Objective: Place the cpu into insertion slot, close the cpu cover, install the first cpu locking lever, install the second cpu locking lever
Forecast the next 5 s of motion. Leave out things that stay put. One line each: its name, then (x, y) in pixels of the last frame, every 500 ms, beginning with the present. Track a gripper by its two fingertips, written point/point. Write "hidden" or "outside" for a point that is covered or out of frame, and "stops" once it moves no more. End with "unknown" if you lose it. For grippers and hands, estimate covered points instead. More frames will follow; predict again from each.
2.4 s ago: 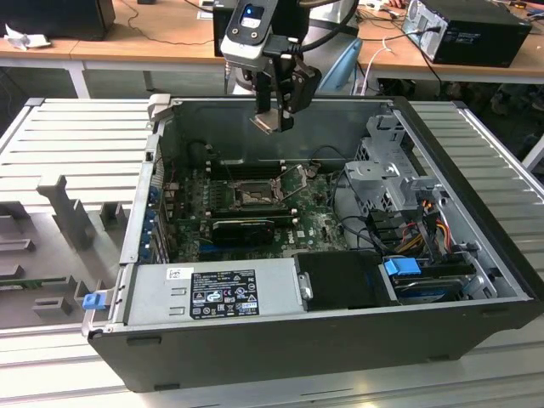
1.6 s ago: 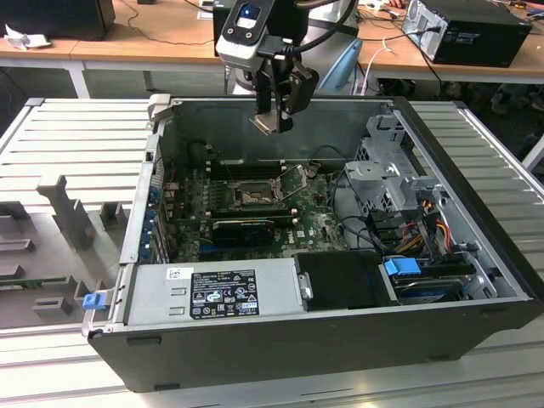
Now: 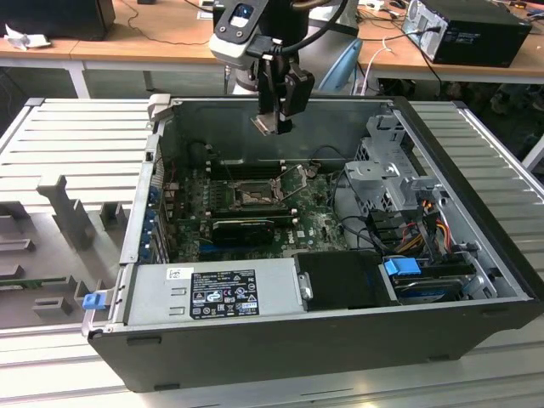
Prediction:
square silver CPU: (271, 122) (272, 124) (273, 126) (274, 127) (274, 128) (274, 129) (275, 129) (274, 131) (274, 134) (273, 137) (273, 140)
gripper: (281, 133)/(267, 116) (280, 136)/(268, 119) (280, 138)/(269, 120) (279, 138)/(270, 121) (279, 139)/(271, 121) (278, 140)/(272, 122) (278, 140)/(273, 122) (277, 141)/(273, 123) (275, 146)/(273, 128) (274, 151)/(272, 132) (274, 152)/(271, 134)

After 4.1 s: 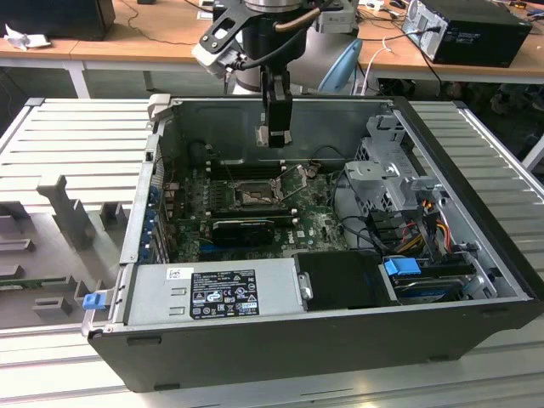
square silver CPU: (274, 135) (273, 138) (273, 141) (273, 143) (272, 146) (271, 149) (271, 150) (271, 152) (269, 156) (268, 160) (267, 164)
gripper: (275, 148)/(272, 130) (274, 151)/(272, 133) (274, 152)/(271, 134) (274, 154)/(271, 136) (274, 156)/(271, 138) (273, 158)/(271, 140) (273, 161)/(271, 143) (273, 163)/(270, 145) (273, 165)/(270, 147) (270, 171)/(267, 153) (269, 176)/(266, 158)

